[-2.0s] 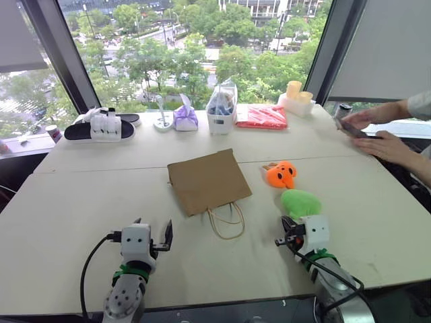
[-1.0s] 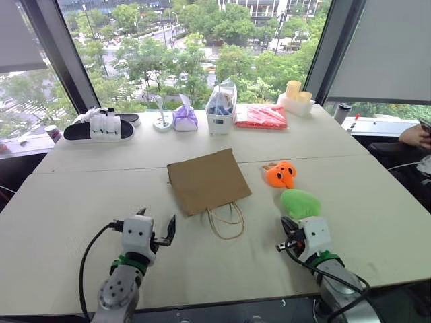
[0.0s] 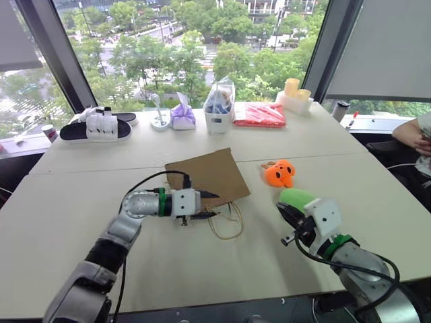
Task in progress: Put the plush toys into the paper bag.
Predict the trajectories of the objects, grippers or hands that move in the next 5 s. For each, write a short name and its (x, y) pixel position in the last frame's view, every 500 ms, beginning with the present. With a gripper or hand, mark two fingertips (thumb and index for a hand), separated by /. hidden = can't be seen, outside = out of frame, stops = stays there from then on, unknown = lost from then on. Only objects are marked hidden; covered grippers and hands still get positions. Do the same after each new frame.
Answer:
brown paper bag: (207, 182) (210, 178) (211, 177) (205, 171) (210, 179) (209, 178) (207, 178) (207, 180) stops
green plush toy: (299, 204) (298, 204) (299, 204) (296, 203) (298, 204) (298, 200) (296, 192) (223, 180) (200, 184) (204, 188) (201, 190)
left gripper: (220, 196)/(218, 214) (224, 170)/(223, 175) (220, 147)/(220, 149) (207, 105)/(207, 107) (217, 142)/(218, 144) (215, 139)/(216, 141) (210, 134)/(211, 136) (217, 135)/(218, 137) (220, 133)/(220, 135) (215, 137)/(215, 139) (214, 137)/(215, 139)
right gripper: (276, 204)/(278, 203) (247, 204)/(249, 202) (211, 195)/(213, 193) (216, 196)/(220, 193) (258, 192)/(271, 185) (282, 204)/(302, 193) (290, 196)/(300, 188) (218, 188)/(229, 180) (188, 184)/(198, 175) (219, 173)/(244, 157) (259, 179)/(280, 168)

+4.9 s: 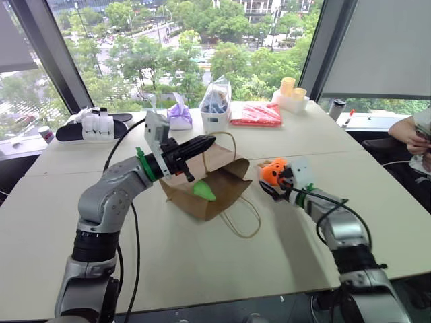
brown paper bag: (205, 182) (204, 182) (203, 182) (203, 183) (206, 184) (210, 183) (212, 182) (221, 164) (224, 171) (220, 170) (213, 170)
green plush toy: (201, 190) (200, 190) (201, 189) (203, 191) (206, 192) (208, 192) (210, 192) (226, 168) (227, 170) (224, 170) (218, 170)
orange plush toy: (275, 172) (272, 167) (267, 170) (229, 173) (218, 178) (217, 179) (218, 178) (223, 157) (229, 161) (225, 161) (216, 160)
left gripper: (215, 137)/(215, 139) (213, 135)/(213, 137) (215, 132)/(216, 134) (218, 133)/(218, 135) (218, 135)/(218, 137) (216, 135)/(217, 137) (217, 135)/(217, 137) (209, 106)/(210, 108) (208, 130)/(210, 132) (182, 135)/(200, 144) (172, 147)/(190, 153)
right gripper: (259, 181)/(281, 169) (263, 173)/(276, 164) (264, 174)/(273, 168) (226, 174)/(234, 170) (208, 181)/(221, 170) (236, 204)/(255, 190) (251, 206)/(258, 201) (261, 148)/(263, 146) (255, 147)/(260, 144) (253, 108)/(274, 104) (267, 148)/(290, 147)
hand on the right: (423, 147)/(408, 147) (426, 143)/(417, 152) (426, 141)/(416, 152) (427, 145)/(417, 155) (429, 147)/(421, 157) (430, 149)/(424, 159) (430, 152)/(427, 160) (430, 152)/(428, 160) (430, 150)/(426, 159) outside (430, 149)/(424, 157)

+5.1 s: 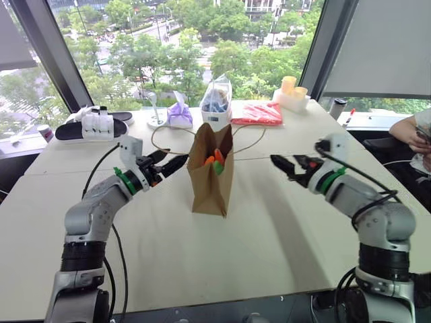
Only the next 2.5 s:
brown paper bag: (211, 170) (212, 170) (220, 170) (220, 170) (241, 166) (261, 191)
green plush toy: (216, 170) (217, 170) (220, 171) (220, 171) (240, 172) (256, 196)
orange plush toy: (214, 160) (215, 160) (218, 160) (220, 161) (242, 164) (262, 190)
left gripper: (170, 149)/(189, 155) (175, 164)/(189, 169) (207, 180)/(229, 193) (221, 174)/(224, 176) (224, 163)/(226, 165) (239, 180)/(240, 182)
right gripper: (270, 156)/(293, 156) (246, 168)/(255, 165) (230, 171)/(233, 170) (224, 171)/(227, 170) (264, 176)/(266, 174) (300, 212)/(302, 209)

